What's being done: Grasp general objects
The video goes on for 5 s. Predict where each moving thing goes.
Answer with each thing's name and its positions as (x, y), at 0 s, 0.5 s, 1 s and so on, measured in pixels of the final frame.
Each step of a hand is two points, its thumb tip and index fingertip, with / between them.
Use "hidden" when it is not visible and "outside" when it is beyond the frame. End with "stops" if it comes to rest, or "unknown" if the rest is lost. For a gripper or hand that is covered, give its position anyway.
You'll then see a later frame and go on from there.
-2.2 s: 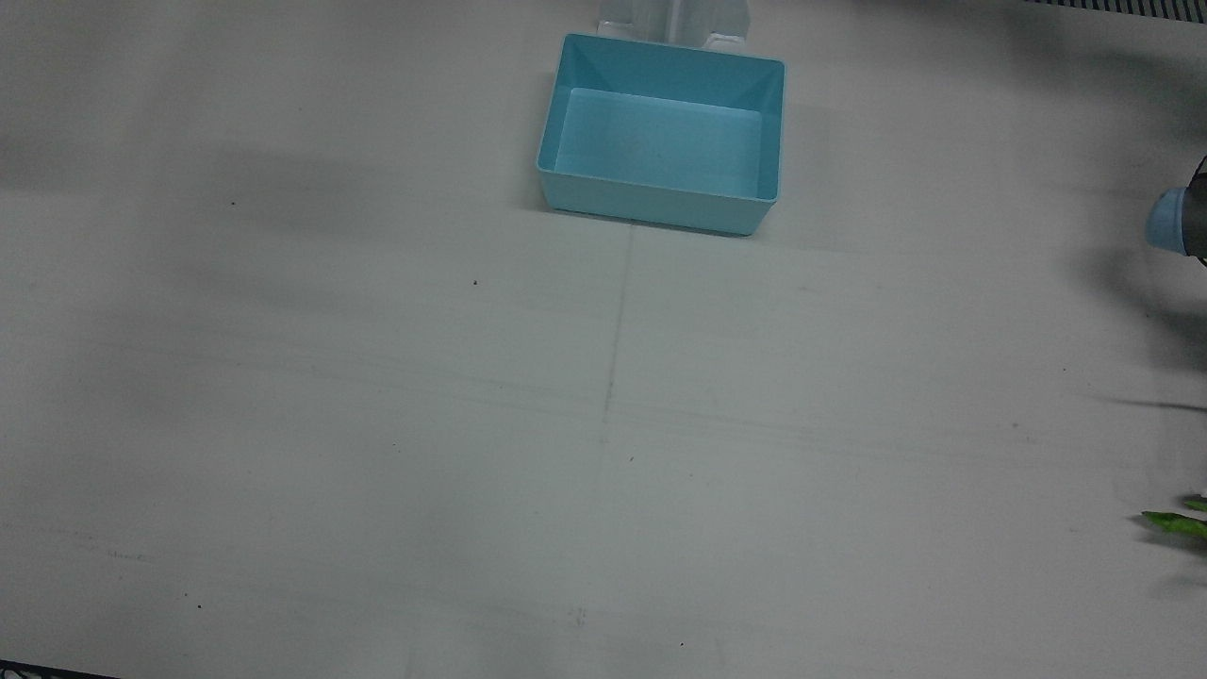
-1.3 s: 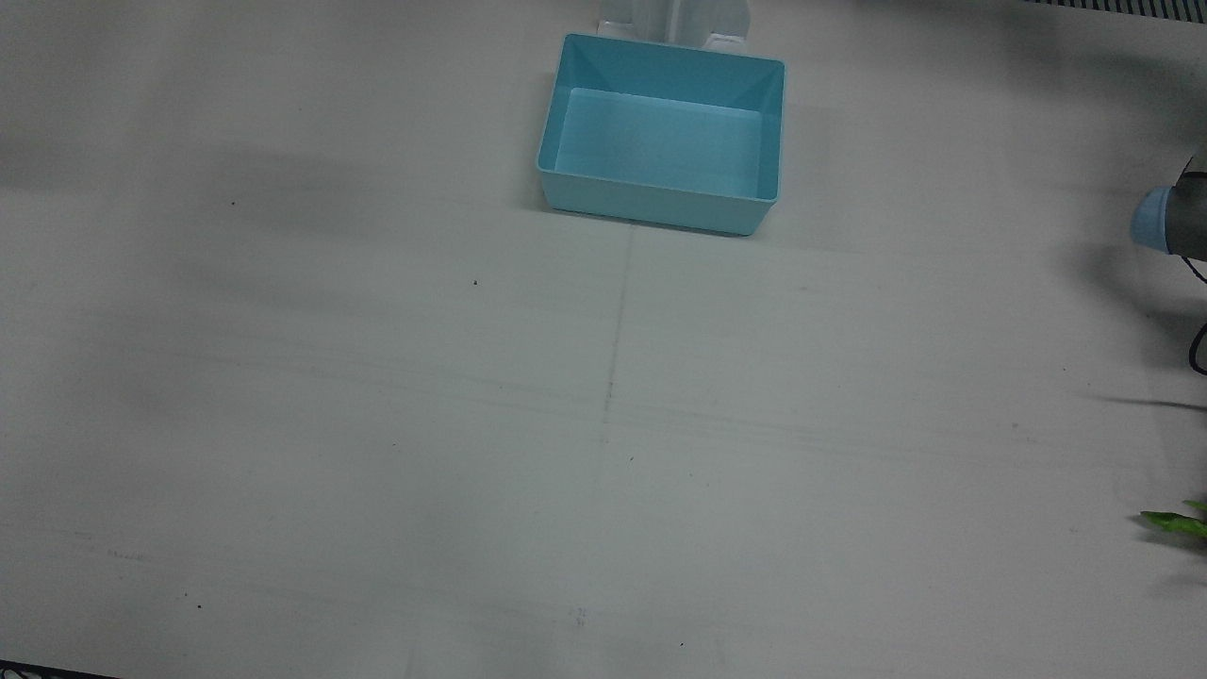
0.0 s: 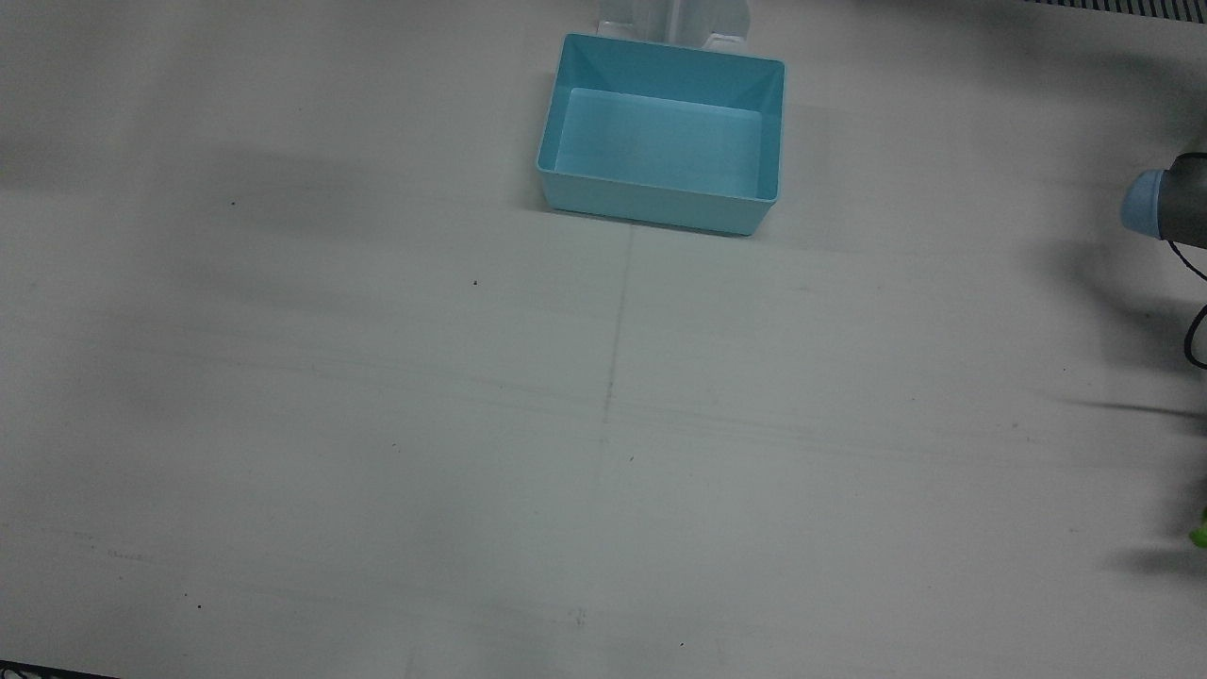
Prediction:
dragon fruit: (1205, 536) (1104, 467) (1011, 394) (947, 303) (884, 213) (829, 130) (783, 56) (758, 15) hidden hidden hidden
white five-fingered robot hand: outside outside (987, 363)/(989, 432) (937, 272)/(915, 344) (886, 181)/(841, 255) (839, 102)/(780, 169) (797, 37)/(734, 87) (763, 2)/(698, 35) (739, 1)/(675, 22) (716, 0)/(652, 9) (694, 0)/(621, 2)

